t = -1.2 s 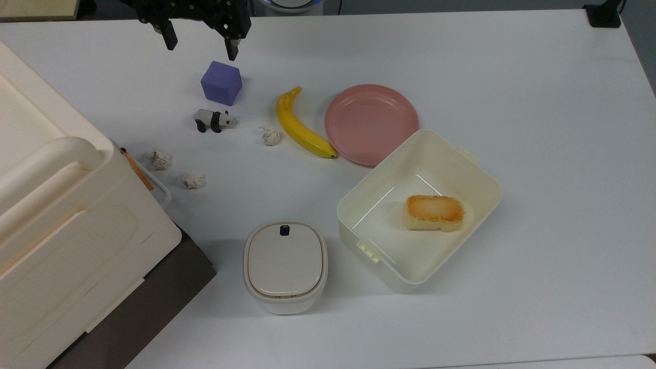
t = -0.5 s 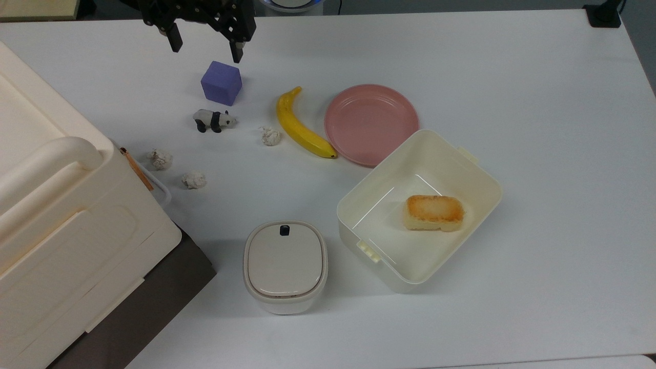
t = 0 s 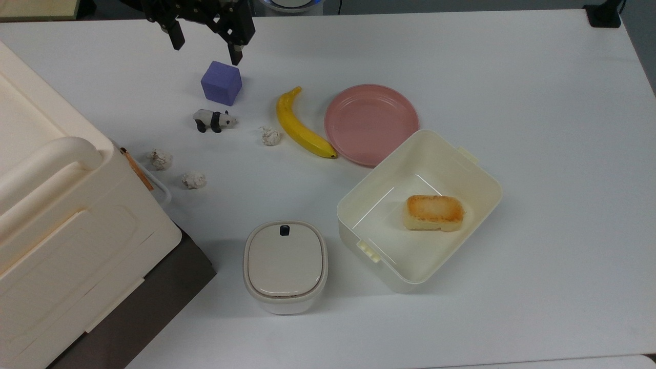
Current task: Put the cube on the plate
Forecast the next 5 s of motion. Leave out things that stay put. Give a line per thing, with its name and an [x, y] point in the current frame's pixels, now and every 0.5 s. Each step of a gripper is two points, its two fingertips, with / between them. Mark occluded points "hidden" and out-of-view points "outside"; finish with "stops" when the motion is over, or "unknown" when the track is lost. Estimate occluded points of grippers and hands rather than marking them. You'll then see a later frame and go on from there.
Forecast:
gripper: [182, 47]/[234, 61] [177, 44]/[230, 59] [171, 34]/[225, 50] [161, 26]/[215, 45] [156, 23]/[211, 43] [188, 17]/[242, 36] [206, 41]/[255, 60] [196, 21]/[244, 37] [217, 58]/[260, 74] [205, 56]/[243, 77] [205, 66]/[241, 87]

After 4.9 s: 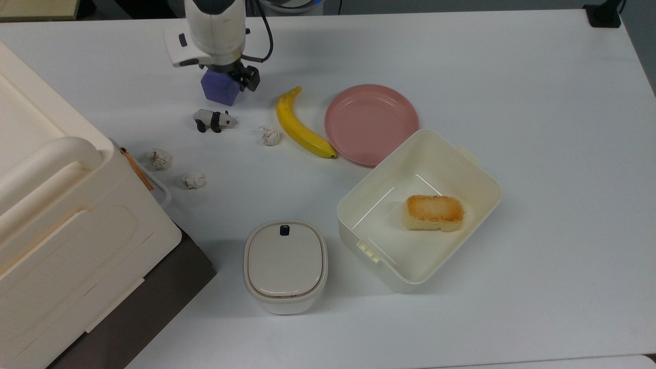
purple cube: [221, 83] [220, 83] [226, 85] [270, 89] [335, 93] [363, 117] [373, 133] [379, 129] stops
gripper: [205, 64]/[241, 84] [204, 72]/[237, 91] [206, 78]/[228, 92] [263, 80]/[285, 96] [330, 80]/[350, 98] [353, 92]/[374, 115] [347, 87]/[376, 120] [264, 33]/[306, 62] outside/[222, 4] outside/[228, 8] [167, 3]/[220, 12]

